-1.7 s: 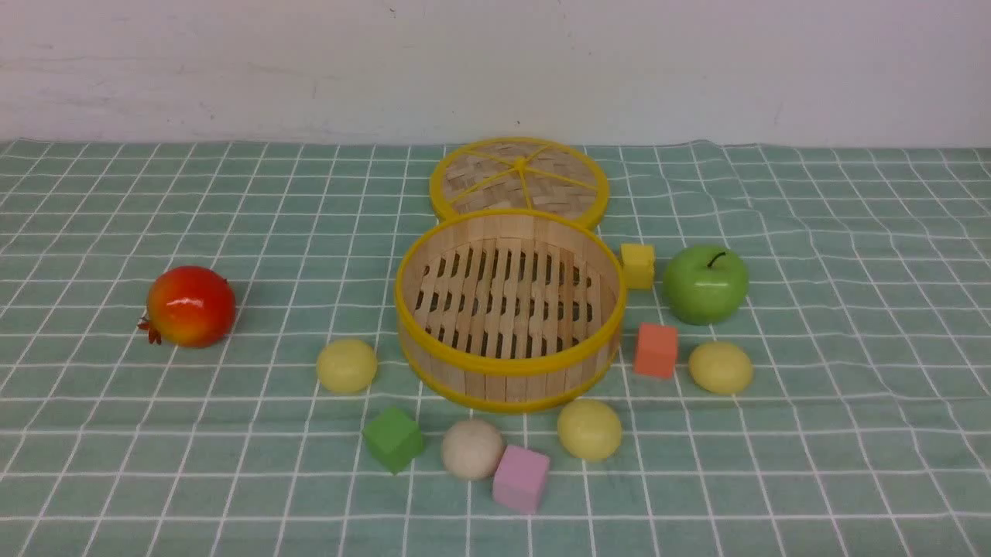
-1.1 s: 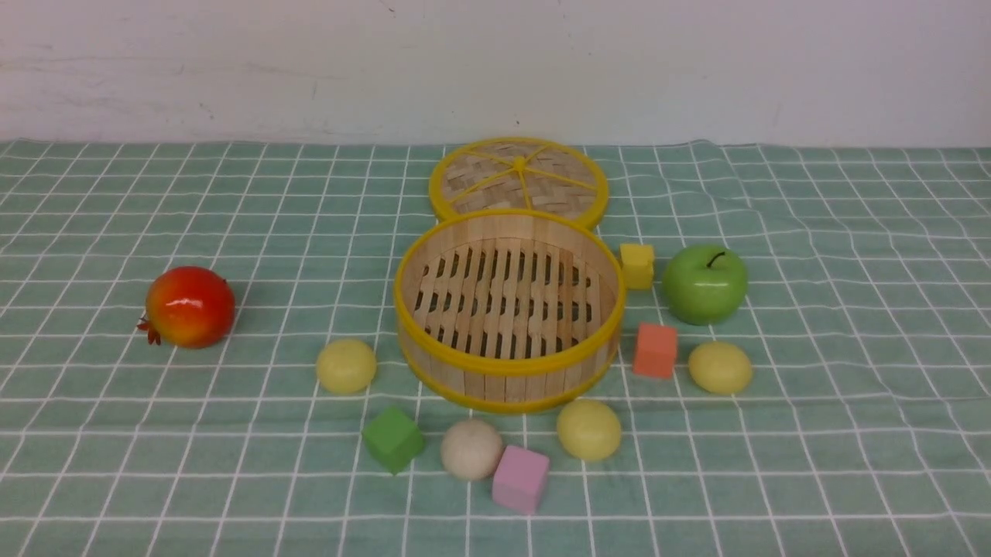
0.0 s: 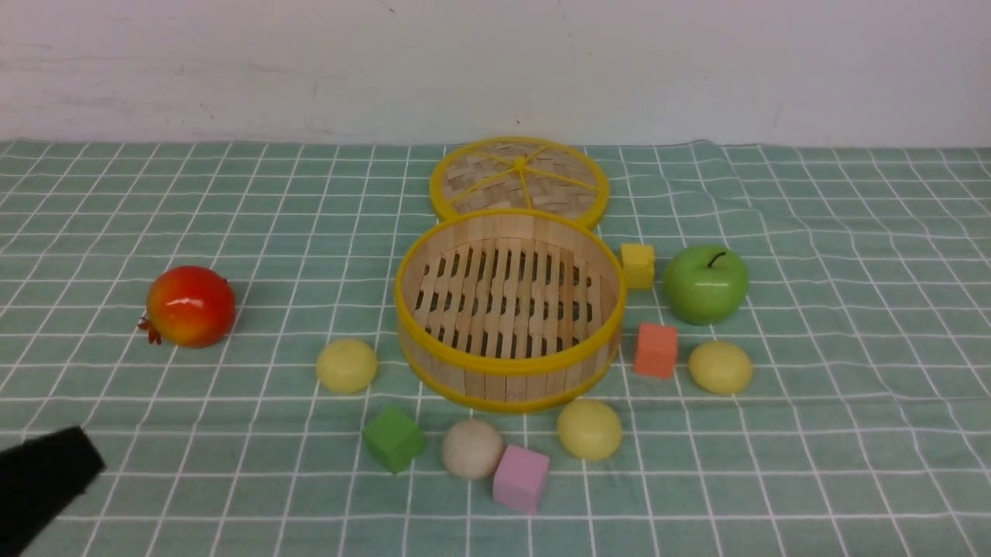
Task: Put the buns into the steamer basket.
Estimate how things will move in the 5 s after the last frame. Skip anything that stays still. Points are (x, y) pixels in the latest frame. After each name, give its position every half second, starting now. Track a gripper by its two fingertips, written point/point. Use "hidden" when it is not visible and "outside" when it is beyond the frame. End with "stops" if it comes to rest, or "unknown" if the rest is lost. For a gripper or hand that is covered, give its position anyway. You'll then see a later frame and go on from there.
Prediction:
yellow bun: (345, 367) (345, 367) (345, 367) (345, 367) (345, 368) (346, 340) (391, 288) (454, 283) hidden hidden hidden
robot's left gripper: (3, 440)/(26, 419) (215, 430)/(249, 424) (335, 350)/(338, 350) (328, 333)/(359, 335) (339, 337)/(368, 340) (348, 352)/(356, 352) (433, 200)/(433, 200) (456, 265)/(466, 269) (406, 237)/(463, 250) (457, 440)/(475, 448) (480, 413)/(516, 428)

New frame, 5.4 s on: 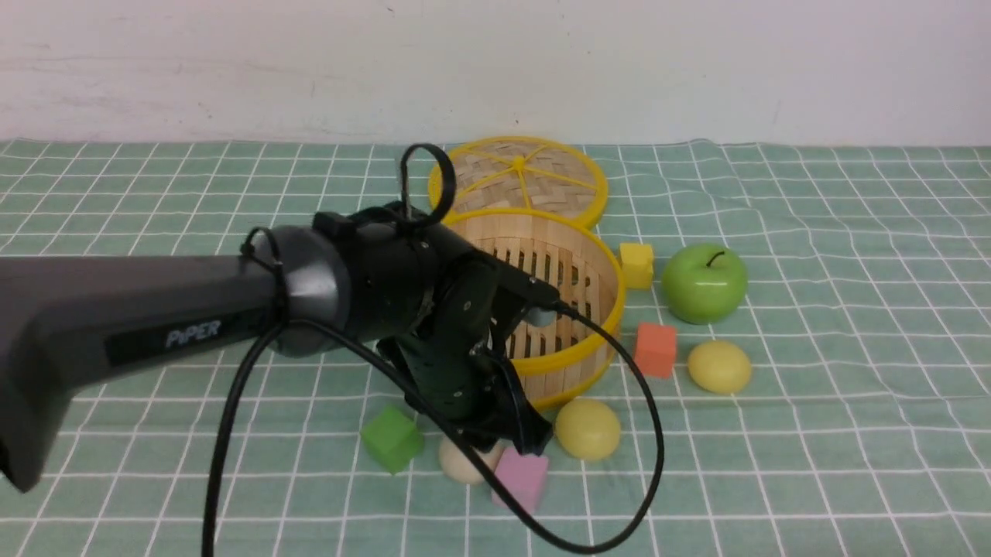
white bun: (469, 455) (471, 458) (525, 278) (503, 328) stops
robot's left gripper: (475, 417)/(508, 435) (490, 439)/(493, 440) (535, 252)/(536, 252) (512, 307)/(517, 308) (495, 290)/(544, 301) (427, 141)/(445, 143) (177, 299)/(180, 299) (168, 450)/(171, 452) stops
robot's right gripper: outside outside outside outside outside outside outside outside (952, 457)/(963, 456) (609, 404)/(618, 399) (561, 428)/(590, 414)

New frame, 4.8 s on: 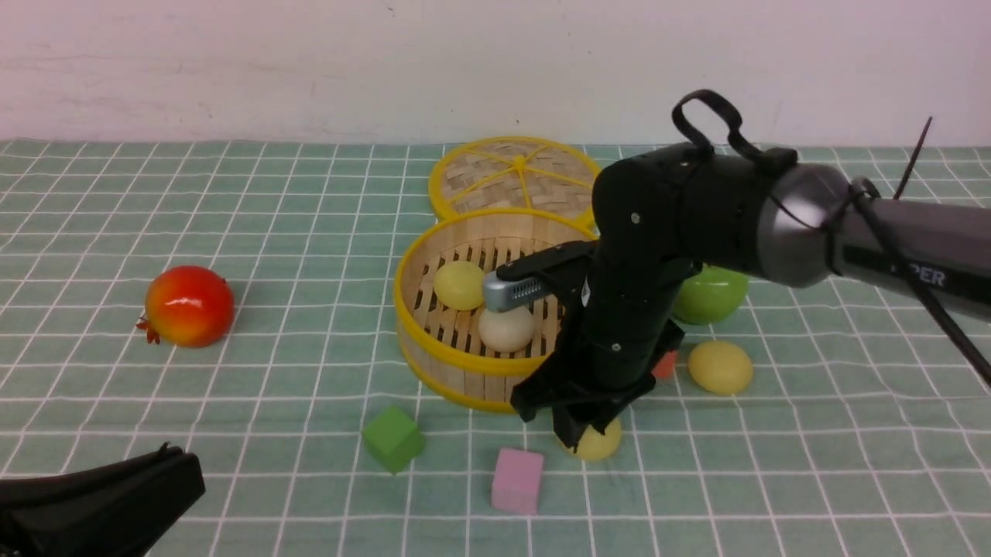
yellow bun: (588, 430) (588, 430) (593, 430) (599, 391) (605, 351) (554, 282) (571, 311) (565, 302) stops
robot's right gripper: (559, 438)/(585, 425) (568, 414)/(598, 403) (573, 411)/(603, 400) (581, 430)/(594, 425) (602, 334)/(603, 333) (555, 260)/(556, 259) (568, 300)/(573, 298) (559, 258)/(611, 240) (754, 294)/(795, 286) (716, 339)/(746, 337) (701, 347)/(735, 345)

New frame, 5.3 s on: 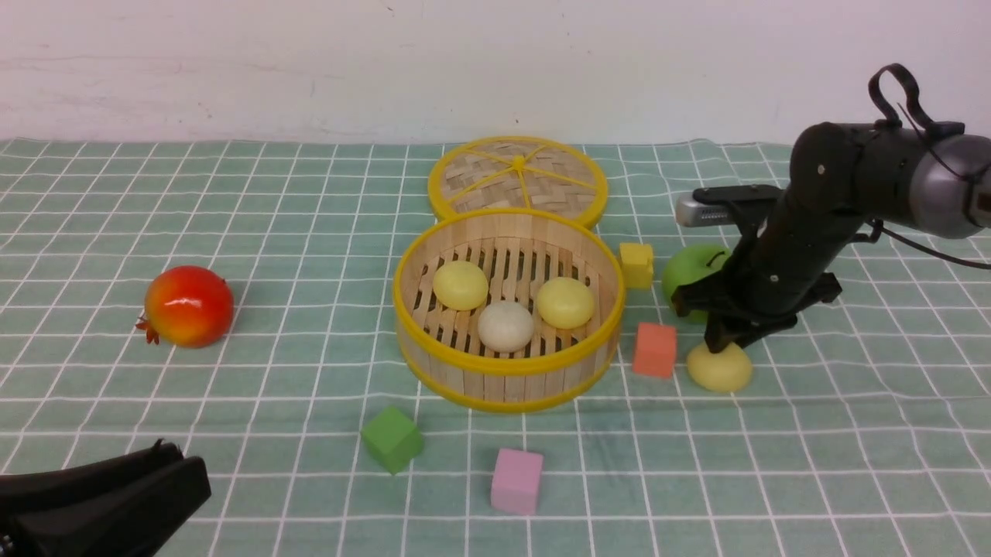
yellow bun: (720, 367) (702, 336) (577, 233) (519, 260) stops
robot's left gripper: (158, 442)/(178, 452) (157, 442)/(179, 452) (156, 441)/(180, 452) (156, 441)/(180, 453) (155, 440)/(181, 453) (154, 440)/(182, 453) (154, 440)/(182, 453) (153, 439)/(183, 453) (152, 438)/(184, 454) (152, 439)/(185, 454) (128, 395)/(161, 411)
robot's right gripper: (710, 349)/(729, 347) (732, 322)/(733, 322) (555, 189)/(557, 189) (511, 244)/(525, 243) (543, 195)/(597, 185) (786, 183)/(793, 182) (966, 234)/(966, 234) outside outside stops

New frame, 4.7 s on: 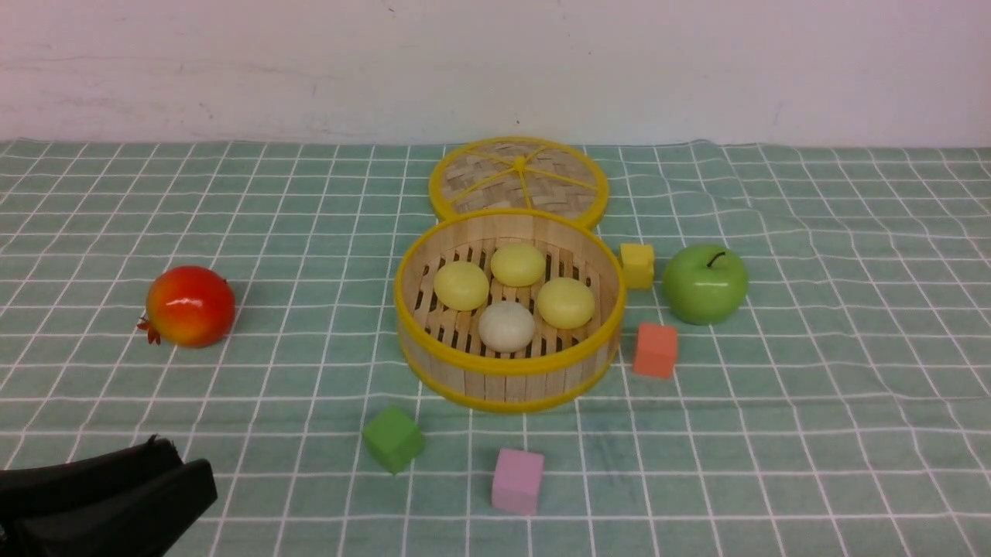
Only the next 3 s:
robot's left gripper: (152, 439)/(185, 454) (22, 360)/(58, 376) outside/(0, 553) outside stops

